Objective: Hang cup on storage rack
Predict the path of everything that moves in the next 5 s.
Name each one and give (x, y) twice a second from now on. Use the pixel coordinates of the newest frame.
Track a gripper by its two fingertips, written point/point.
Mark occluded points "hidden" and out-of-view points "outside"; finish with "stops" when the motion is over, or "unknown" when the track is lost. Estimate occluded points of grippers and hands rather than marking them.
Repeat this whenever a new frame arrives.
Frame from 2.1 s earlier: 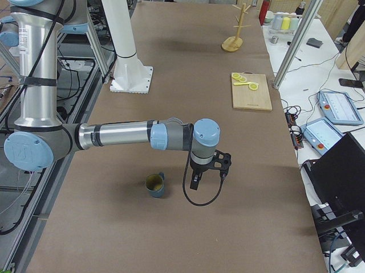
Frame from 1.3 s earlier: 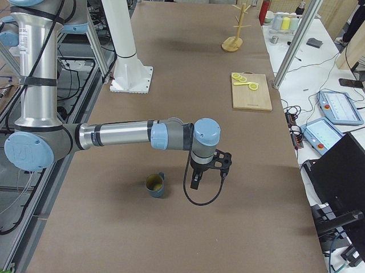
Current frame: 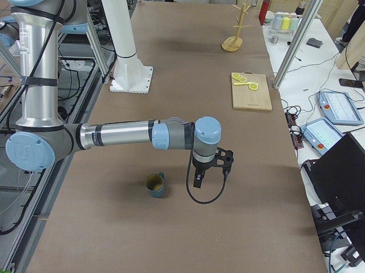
robot's right gripper: (203, 165)/(199, 184) (205, 163)/(201, 182) (205, 164)/(200, 183) (201, 164)/(196, 182) (185, 167)/(174, 184) (169, 163)/(153, 176) (159, 170)/(141, 181) (154, 179)/(136, 190) (155, 179)/(136, 189) (159, 179)/(142, 190) (160, 179)/(143, 190)

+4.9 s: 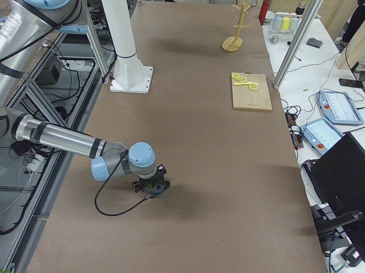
blue mug with yellow interior: (155, 185) (155, 185) (155, 185) (158, 183) (164, 177) (175, 168) (205, 148) (224, 117) (231, 95) (221, 87) (210, 80)
robot's right gripper: (160, 179)/(143, 190) (157, 182)/(141, 194) (155, 182)/(140, 194) (154, 183)/(141, 192) (149, 187)/(148, 188) (163, 174)/(162, 175) (195, 157)/(195, 158) (231, 124)/(231, 125) (227, 93)/(227, 94) (211, 79)/(211, 80) (206, 80)/(206, 80)

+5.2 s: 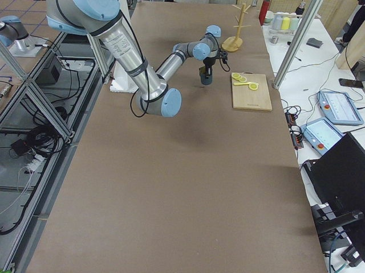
robot's left gripper: outside outside outside/(205, 0) outside outside outside (217, 18)/(209, 20) (217, 39)/(207, 41) (213, 54)/(203, 56) (208, 61)/(199, 63) (205, 67)/(195, 70)
robot's right gripper: (206, 79)/(206, 79) (205, 77)/(205, 78) (205, 78)/(205, 79) (206, 70)/(206, 77) (217, 64)/(217, 75) (229, 74)/(229, 86) (233, 87)/(234, 99) (234, 96)/(235, 108) (237, 111)/(238, 124) (237, 128)/(238, 143) (235, 145)/(235, 160)

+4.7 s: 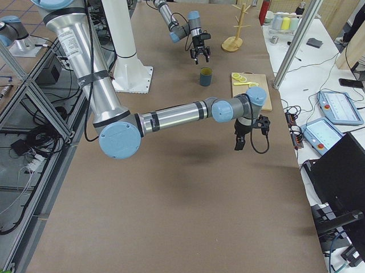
blue mug with yellow interior: (205, 77) (205, 77) (205, 77) (205, 77) (206, 77) (214, 66) (222, 56) (230, 43) (234, 31) (232, 21) (234, 14)
robot's left gripper: (207, 63)/(197, 65) (205, 68)/(195, 71) (205, 70)/(196, 72) (203, 72)/(197, 74) (202, 73)/(199, 73) (205, 66)/(203, 66) (215, 53)/(214, 53) (225, 41)/(225, 39) (227, 31)/(228, 28) (224, 21)/(225, 18) (225, 14)/(225, 11)
robot's right gripper: (236, 134)/(237, 148) (234, 151)/(235, 166) (232, 163)/(232, 180) (230, 165)/(230, 183) (230, 165)/(231, 183) (230, 166)/(230, 184) (222, 166)/(220, 185) (216, 171)/(214, 191) (216, 168)/(213, 189) (216, 165)/(213, 185) (216, 164)/(214, 184)

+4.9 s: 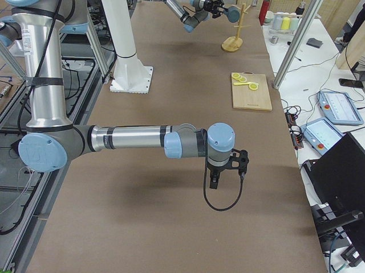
blue mug with yellow interior: (233, 14) (237, 13) (240, 12) (243, 12) (246, 12) (248, 13) (247, 13) (246, 14) stops
robot's left gripper: (224, 15)/(225, 12) (228, 10)/(229, 7) (231, 12)/(232, 9) (234, 14)/(235, 11) (238, 14)/(239, 11) (239, 14)/(240, 11) (239, 15)/(240, 12) (238, 15)/(239, 12) stops
robot's right gripper: (216, 164)/(214, 184) (216, 163)/(214, 183) (216, 162)/(214, 182) (216, 161)/(214, 181) (217, 158)/(215, 179) (216, 155)/(214, 175) (216, 151)/(214, 171) stops

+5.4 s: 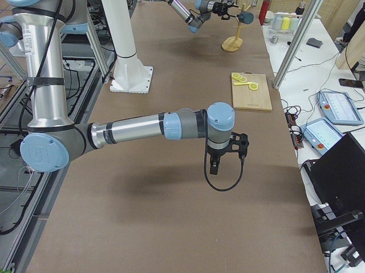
robot's left gripper: (235, 17)/(237, 11) (231, 18)/(234, 5) (224, 11)/outside (219, 1)/outside outside outside outside outside outside outside outside
robot's right gripper: (216, 151)/(214, 171) (216, 151)/(214, 171) (215, 152)/(213, 172) (215, 153)/(212, 173) (215, 154)/(213, 174) (215, 157)/(213, 177) stops

